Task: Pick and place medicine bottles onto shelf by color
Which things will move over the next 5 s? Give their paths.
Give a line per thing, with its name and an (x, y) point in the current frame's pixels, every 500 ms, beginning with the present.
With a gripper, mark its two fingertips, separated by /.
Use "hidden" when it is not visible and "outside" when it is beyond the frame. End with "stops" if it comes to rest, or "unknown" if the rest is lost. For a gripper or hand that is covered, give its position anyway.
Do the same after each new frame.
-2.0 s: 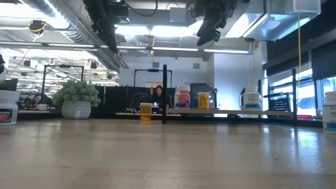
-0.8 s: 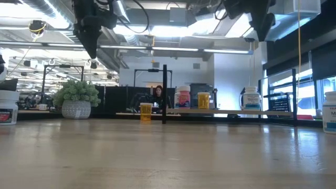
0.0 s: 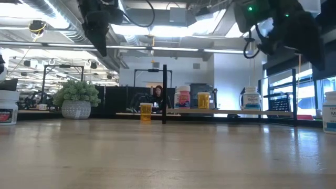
white medicine bottle with blue label: (335, 112) (335, 112) (335, 112) (335, 112) (335, 112) (302, 93) (249, 70) (219, 75) (213, 86) (211, 89) (209, 89)
robot's right gripper: (321, 67)/(324, 69) outside outside outside outside (309, 90)/(310, 93) (248, 61)/(251, 66) (217, 68)/(220, 72) (212, 82)/(214, 84) (212, 84)/(213, 85) (210, 84)/(212, 85)

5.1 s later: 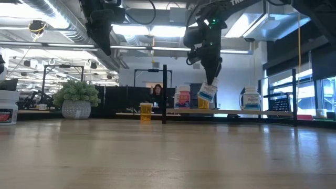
white medicine bottle with blue label: (208, 89) (208, 91) (212, 91) (210, 92) (212, 92) (212, 92) (211, 94) (211, 96) stops
robot's left gripper: (110, 55)/(110, 55) (110, 55)/(110, 55) (110, 55)/(110, 55) (110, 55)/(110, 55) (111, 55)/(111, 55) (115, 53)/(115, 53) (115, 53)/(115, 53) (115, 53)/(115, 53) (115, 53)/(115, 53) (114, 53)/(114, 53) (94, 60)/(94, 60)
robot's right gripper: (210, 84)/(211, 86) (209, 87)/(211, 88) (213, 87)/(215, 88) (210, 88)/(212, 89) (212, 88)/(214, 89) (212, 88)/(214, 89) (210, 88)/(212, 89) (209, 88)/(212, 89) (209, 87)/(211, 89) (207, 73)/(209, 75) (198, 50)/(199, 55)

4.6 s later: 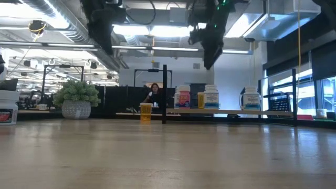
robot's left gripper: (112, 55)/(112, 55) (91, 60)/(91, 60) (80, 61)/(80, 61) (76, 58)/(76, 58) (63, 45)/(63, 44) outside outside outside outside outside outside
robot's right gripper: (206, 68)/(208, 70) (198, 50)/(198, 55) (197, 49)/(197, 54) (196, 26)/(191, 38) (197, 25)/(192, 37) (214, 7)/(201, 22) (215, 2)/(200, 17) (210, 1)/(196, 16) stops

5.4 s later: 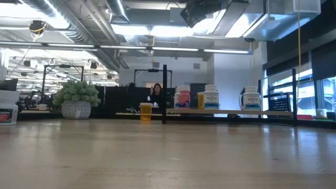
green caffeine bottle: hidden hidden hidden hidden hidden hidden hidden hidden hidden (68, 1) (120, 14)
robot's left gripper: outside outside outside outside outside outside outside outside outside outside (122, 13)/outside
robot's right gripper: (205, 1)/(191, 14) (205, 2)/(191, 15) (205, 2)/(191, 15) (205, 2)/(191, 15) (205, 2)/(191, 15) (205, 2)/(191, 15) (205, 2)/(191, 15) (205, 2)/(191, 15) (203, 1)/(190, 15) outside outside

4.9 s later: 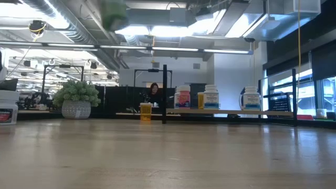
green caffeine bottle: (112, 6) (153, 45) (177, 90) (179, 99) (180, 104) (181, 105) stops
robot's left gripper: (112, 5)/outside (154, 46)/(156, 37) (177, 87)/(180, 83) (178, 97)/(182, 95) (179, 100)/(184, 97) (177, 101)/(183, 97) (176, 99)/(184, 94) (170, 71)/(177, 64) (154, 49)/(156, 40) (137, 2)/outside outside

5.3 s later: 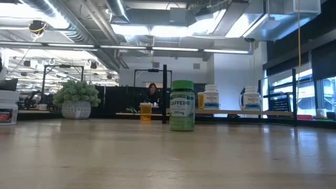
robot's right gripper: outside outside (195, 10)/(191, 26) (198, 33)/(189, 46) (198, 33)/(190, 46) (196, 33)/(188, 46) (189, 36)/(183, 47) (184, 32)/(177, 48) (182, 52)/(178, 64) (182, 75)/(179, 84) (180, 91)/(180, 98)

